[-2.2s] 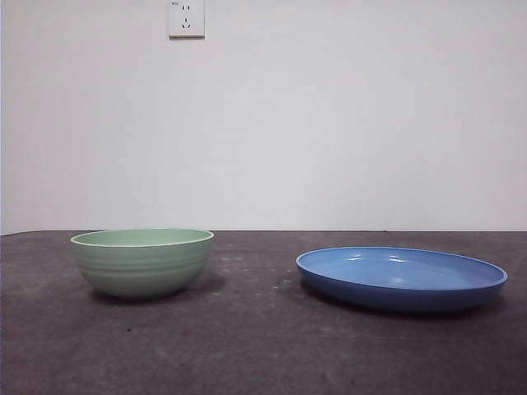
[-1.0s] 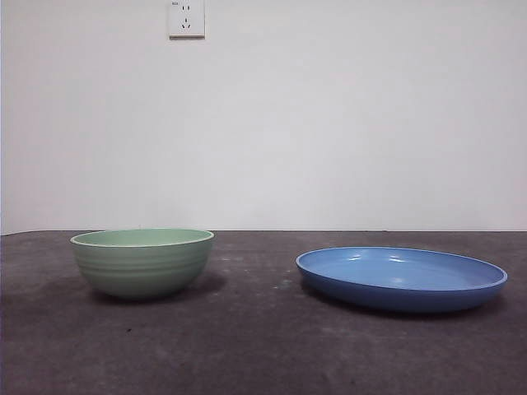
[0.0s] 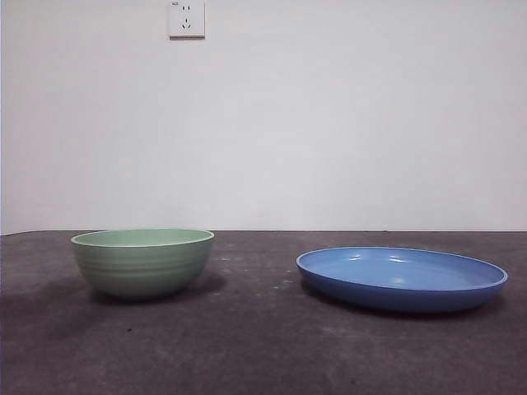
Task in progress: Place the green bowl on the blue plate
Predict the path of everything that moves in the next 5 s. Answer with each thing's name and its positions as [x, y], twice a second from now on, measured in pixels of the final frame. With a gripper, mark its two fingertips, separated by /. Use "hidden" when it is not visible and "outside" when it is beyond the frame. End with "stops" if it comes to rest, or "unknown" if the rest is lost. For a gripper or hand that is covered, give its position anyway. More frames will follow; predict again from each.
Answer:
green bowl: [142, 263] [142, 263] [142, 263] [142, 263] [142, 263] [142, 263] [147, 257] [163, 241] [255, 156] [345, 154] [385, 224]
left gripper: outside outside [15, 107]/[72, 70] [48, 177]/[107, 162] [62, 240]/[120, 231] [69, 262]/[115, 254] [84, 253]/[108, 248] [103, 229]/[117, 227] [196, 153]/[207, 149] [283, 159]/[293, 154] [323, 223]/[333, 219]

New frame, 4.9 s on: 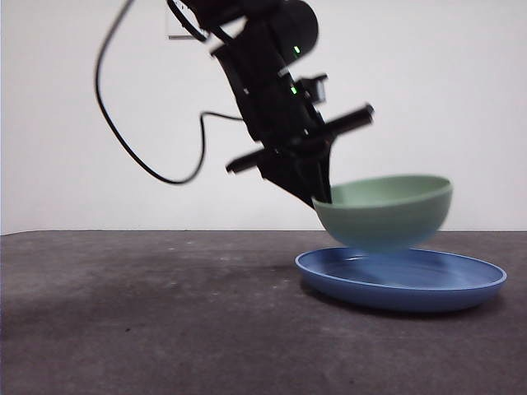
green bowl: [384, 213] [390, 250] [391, 257] stops
left gripper: [321, 213]/[331, 209] [328, 248]/[338, 244] [320, 245]/[350, 236] [306, 191]/[338, 184] [239, 66]/[270, 51] [163, 35]/[195, 14] [114, 26]/[146, 2] [103, 23]/[136, 0] [99, 26]/[131, 0] stops
right gripper: outside outside outside outside outside outside outside outside [497, 188]/[525, 206] [474, 247]/[512, 266] [474, 276]/[490, 283]

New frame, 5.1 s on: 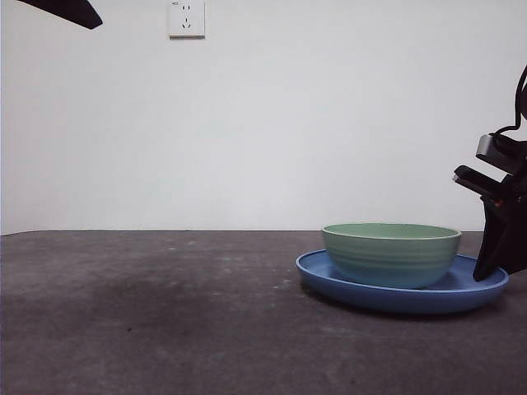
green bowl: [392, 258] [348, 203] [271, 207] [243, 249] [245, 257] stops
blue plate: [403, 281] [356, 226] [276, 233] [248, 273] [249, 280] stops
left gripper: [97, 26]/[130, 0] [97, 26]/[130, 0] [97, 26]/[130, 0] [97, 26]/[130, 0] [97, 26]/[130, 0] [97, 26]/[130, 0] [97, 26]/[130, 0] [97, 25]/[130, 0] [100, 18]/[132, 0] [105, 7]/[136, 0] [105, 7]/[136, 0]
right gripper: [476, 279]/[486, 283] [430, 228]/[439, 232] [357, 230]/[366, 235] [327, 265]/[338, 271] [321, 251]/[351, 267] [372, 127]/[403, 153] [437, 4]/[468, 47] outside outside outside outside

